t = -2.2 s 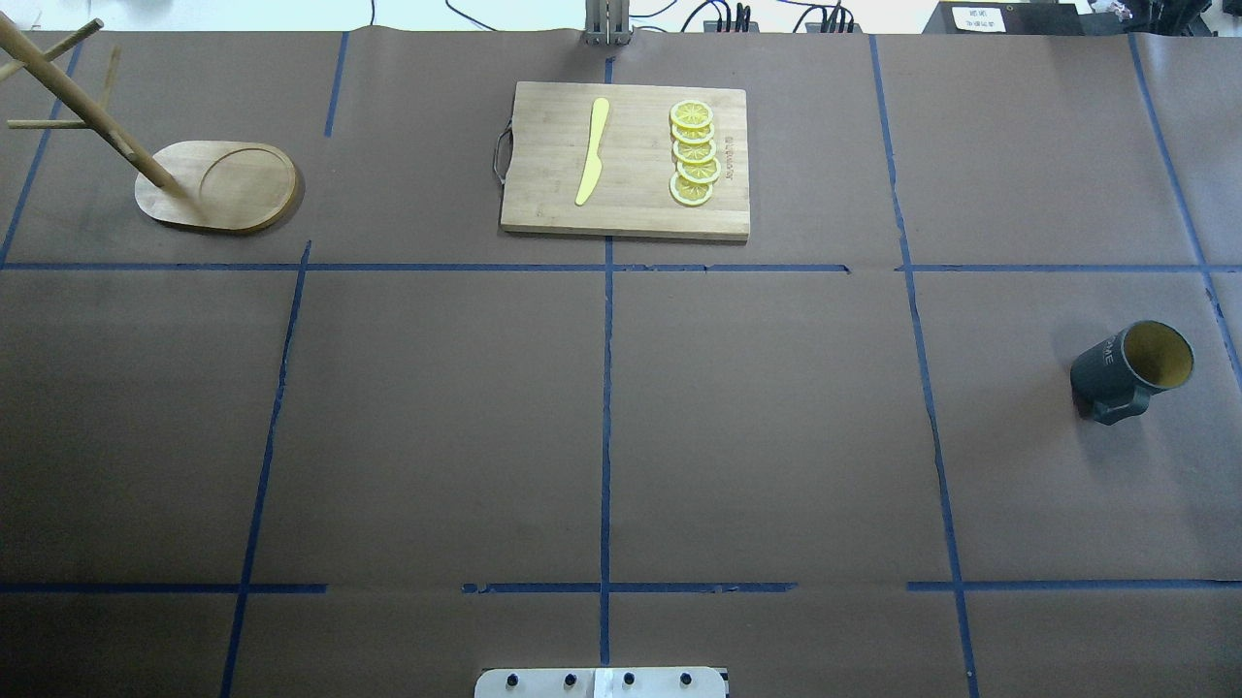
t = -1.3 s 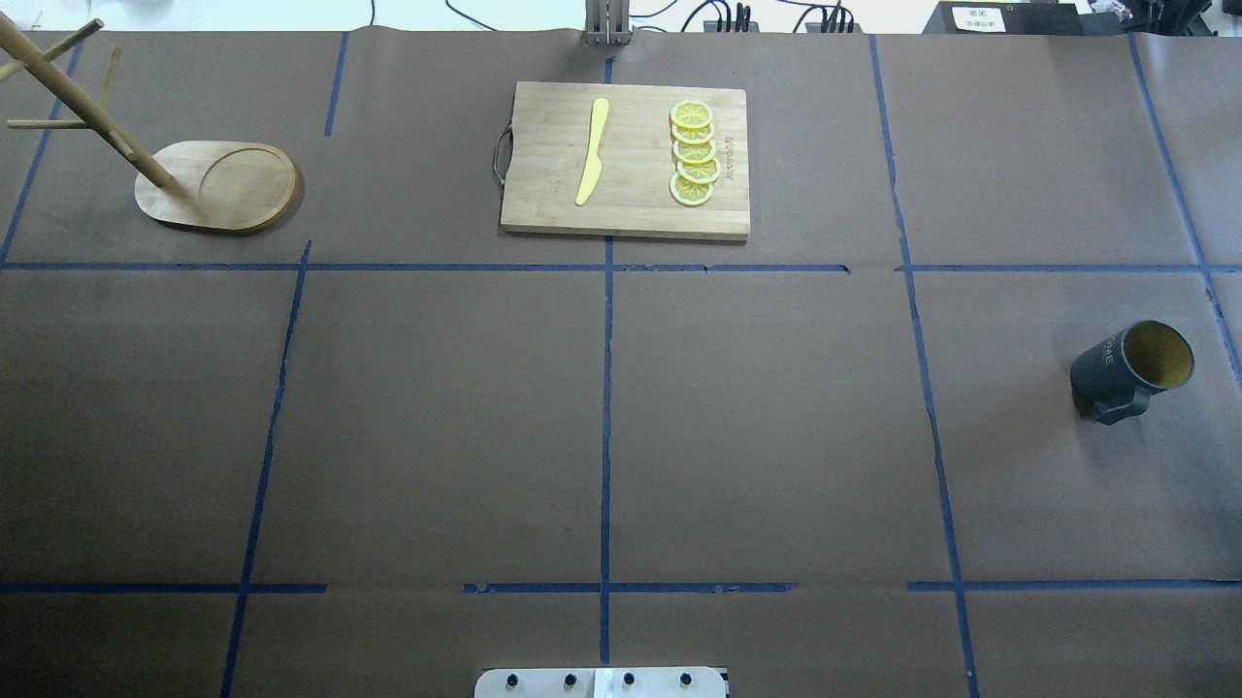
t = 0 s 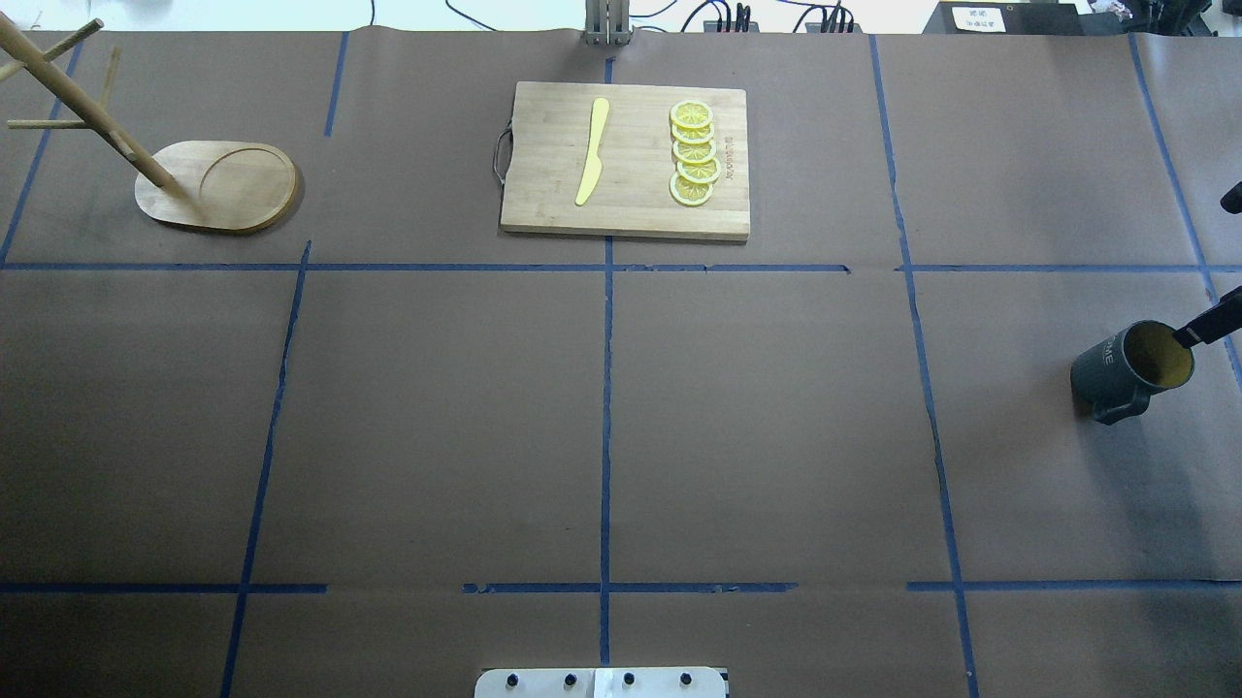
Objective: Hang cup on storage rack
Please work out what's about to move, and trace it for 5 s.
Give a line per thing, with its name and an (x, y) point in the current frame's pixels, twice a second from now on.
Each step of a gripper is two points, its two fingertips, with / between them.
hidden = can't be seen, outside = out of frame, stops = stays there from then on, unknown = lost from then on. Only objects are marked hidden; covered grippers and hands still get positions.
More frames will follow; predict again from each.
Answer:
dark teal cup: (1131, 370) (1131, 370) (1131, 370) (1130, 370) (1087, 326) (965, 261) (749, 294) (624, 354) (596, 380) stops
robot's right gripper: (1181, 340)/(1232, 305) (1157, 349)/(1206, 316) (1143, 364)/(1189, 332) (1140, 360)/(1171, 339) (1128, 319)/(1131, 318) (1004, 255)/(1007, 255) (789, 284)/(792, 284) (647, 359)/(650, 359) (630, 382)/(635, 381) (609, 360)/(664, 360) (713, 235)/(796, 231)

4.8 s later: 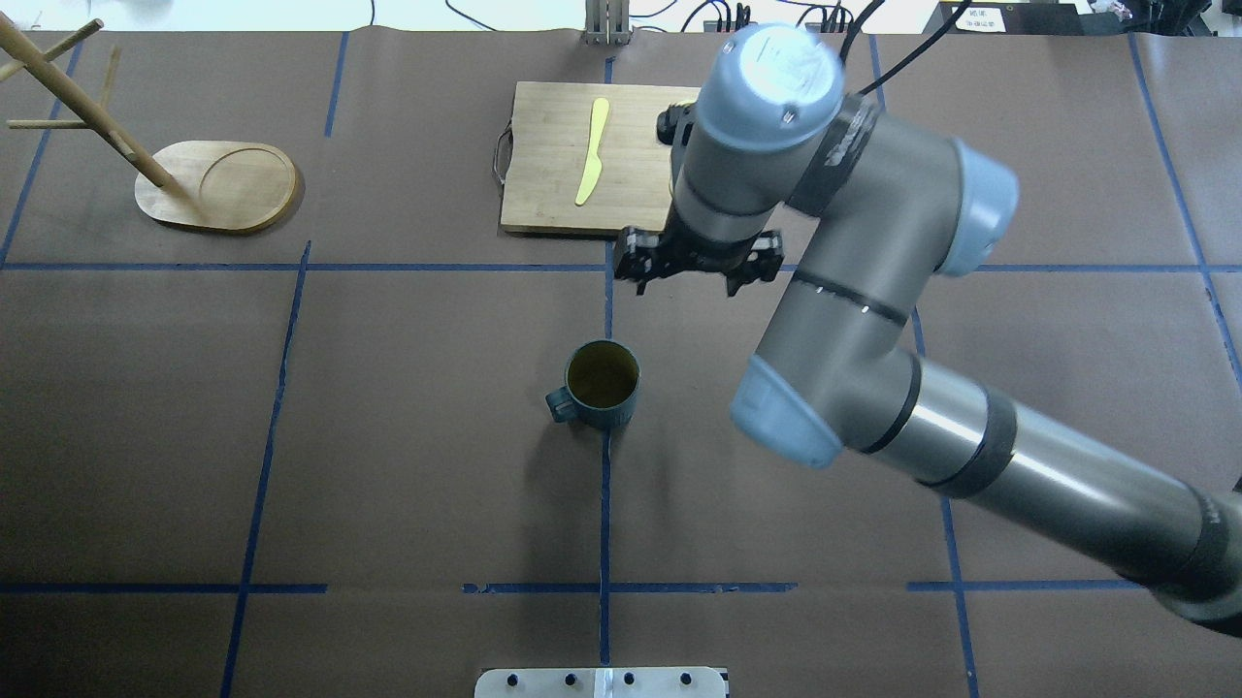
robot's left gripper: outside outside outside outside outside (124, 215)/(157, 277) (330, 259)/(355, 325) (480, 341)/(507, 407) (532, 368)/(558, 434) (554, 386)/(577, 445) (572, 404)/(581, 423)
robot's right gripper: (638, 296)/(719, 297) (852, 180)/(933, 167) (1139, 173)/(1210, 147) outside outside outside stops

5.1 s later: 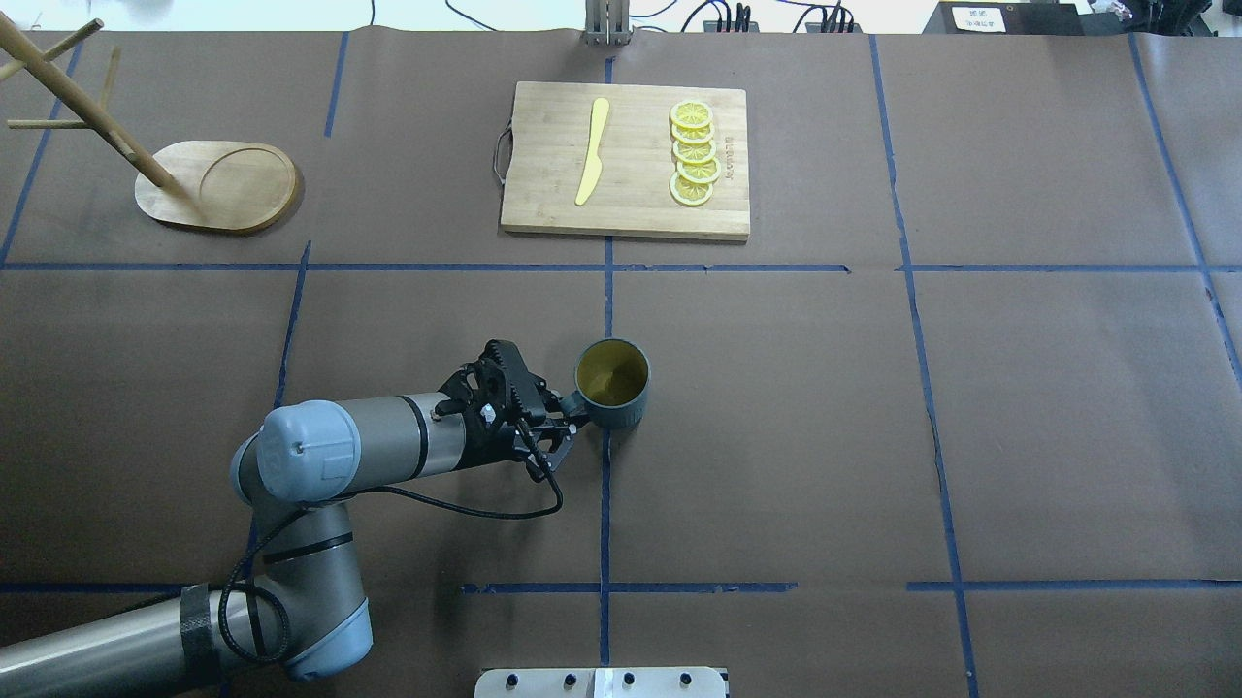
dark teal cup: (609, 384) (608, 346) (576, 274) (521, 181) (408, 59) (305, 11) (195, 0) (140, 3) (131, 10) (118, 10) (108, 12)
robot's left gripper: (574, 404)/(582, 421) (579, 382)/(589, 394) (558, 317)/(568, 318) (512, 223)/(517, 212) (413, 98)/(409, 78) (288, 8)/outside outside outside (116, 7)/outside (107, 4)/outside (104, 4)/outside

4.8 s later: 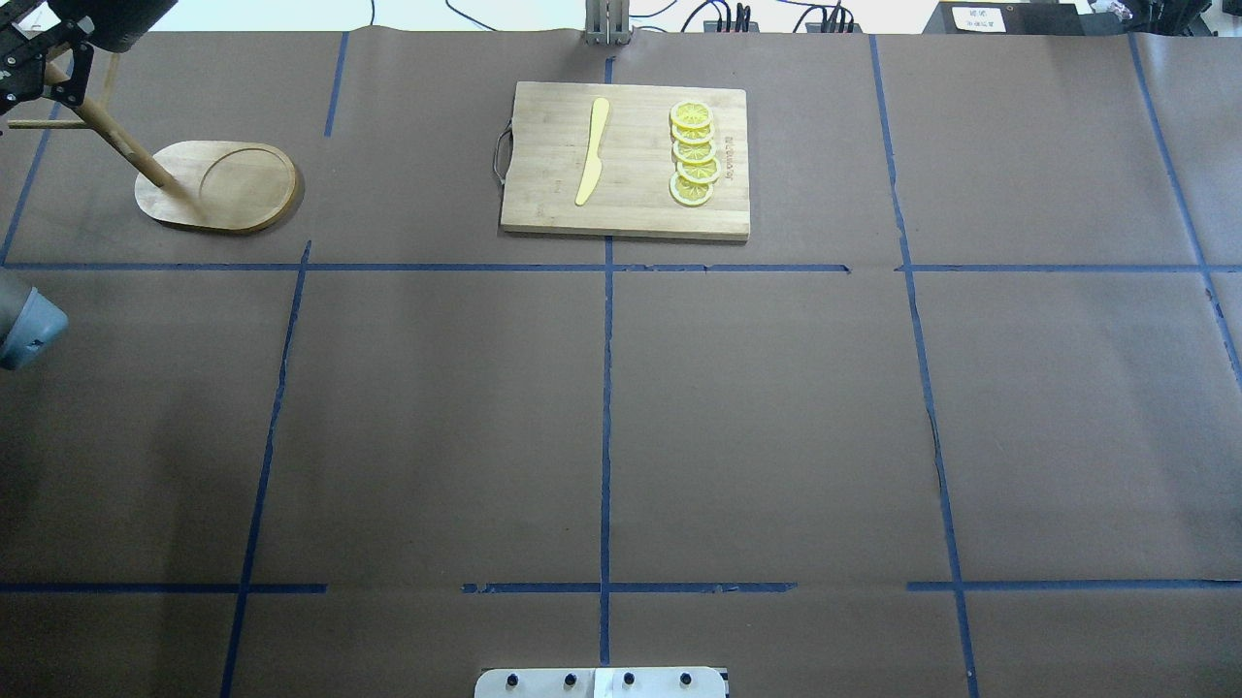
dark teal cup: (113, 8) (102, 18) (95, 32) (94, 48) (102, 58) stops
robot's left gripper: (107, 1)/outside (92, 16)/outside (80, 36)/(61, 18) (83, 62)/(64, 45) (95, 78)/(76, 60) (107, 100)/(49, 45) (39, 140)/outside outside (3, 197)/(8, 167) outside outside

